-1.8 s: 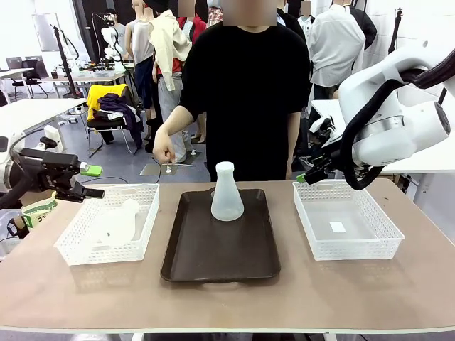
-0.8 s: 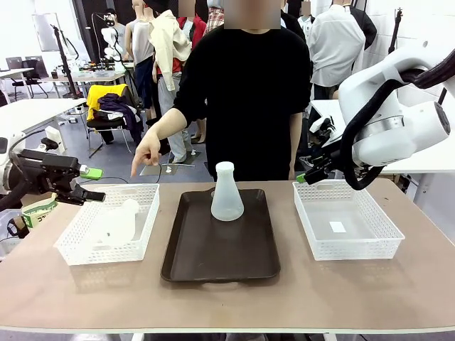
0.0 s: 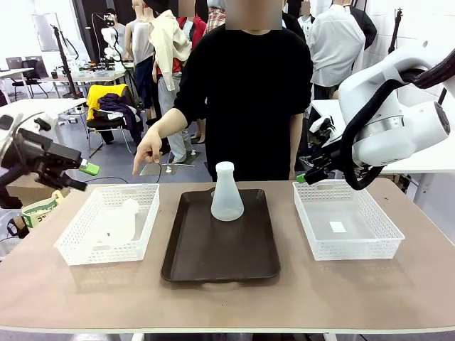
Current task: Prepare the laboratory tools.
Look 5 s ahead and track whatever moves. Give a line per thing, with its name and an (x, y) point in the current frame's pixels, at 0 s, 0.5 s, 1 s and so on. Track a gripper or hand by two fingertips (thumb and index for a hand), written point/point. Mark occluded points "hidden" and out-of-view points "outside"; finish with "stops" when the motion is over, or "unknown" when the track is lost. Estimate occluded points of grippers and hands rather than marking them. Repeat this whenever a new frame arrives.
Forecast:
hand on the left: (156, 162)/(134, 175) (154, 160)/(132, 172) (156, 160)/(133, 171) (158, 161)/(137, 170) (164, 163)/(144, 172) (178, 168)/(163, 175) (192, 173)/(182, 178) (200, 177)/(191, 182) (205, 180)/(197, 186) (209, 182)/(201, 189) (210, 182)/(202, 189)
robot's left gripper: (96, 172)/(85, 187) (100, 174)/(73, 172) (118, 184)/(91, 177) (140, 195)/(113, 193) (142, 201)/(116, 200) (144, 204)/(118, 205) (142, 206)/(115, 207) (143, 207)/(116, 208) (137, 210)/(121, 210) stops

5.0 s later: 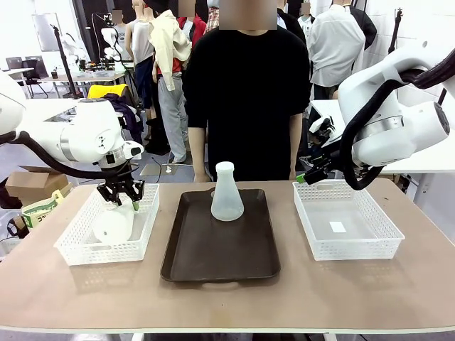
translucent white conical flask: (115, 222) (115, 222) (115, 222) (115, 222) (111, 217) (101, 205) (92, 192) (86, 185) (88, 187) (109, 182) (170, 169)
hand on the right: (289, 180)/(291, 188) (289, 180)/(291, 188) (289, 180)/(291, 188) (289, 180)/(291, 188) (290, 177)/(292, 185) (290, 168)/(294, 178) (283, 157)/(285, 168) (263, 157)/(262, 170) (252, 170)/(252, 188) stops
robot's left gripper: (136, 209)/(121, 210) (136, 209)/(121, 210) (136, 209)/(121, 210) (136, 209)/(121, 210) (135, 210)/(121, 211) (125, 200)/(110, 202) (121, 173)/(106, 174) (118, 169)/(104, 169) (118, 171)/(103, 171) (141, 166)/(127, 165) (192, 145)/(183, 143)

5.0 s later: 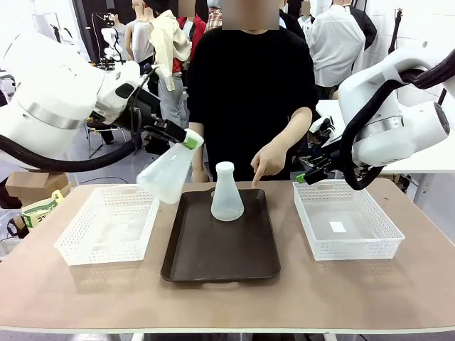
translucent white conical flask: (170, 169) (177, 164) (176, 167) (197, 186) (214, 206) (221, 217) (221, 218) (223, 221) (228, 221) stops
hand on the left: (208, 179)/(201, 187) (208, 179)/(201, 187) (209, 179)/(202, 187) (209, 179)/(201, 187) (208, 180)/(201, 188) (207, 181)/(201, 189) (206, 183)/(199, 191) (199, 184)/(193, 192) (191, 186)/(184, 195) stops
hand on the right: (254, 170)/(254, 188) (254, 170)/(255, 186) (255, 170)/(256, 186) (257, 170)/(259, 185) (266, 164)/(266, 178) (278, 161)/(278, 173) (288, 179)/(292, 186) (282, 181)/(284, 189) (275, 181)/(278, 190) stops
robot's left gripper: (192, 145)/(183, 143) (195, 135)/(189, 134) (193, 137)/(187, 138) (212, 160)/(208, 158) (227, 182)/(227, 172) (231, 195)/(232, 186) (230, 195)/(231, 186) (232, 199)/(233, 191) (234, 201)/(235, 191) (233, 201)/(233, 191) (228, 207)/(228, 190)

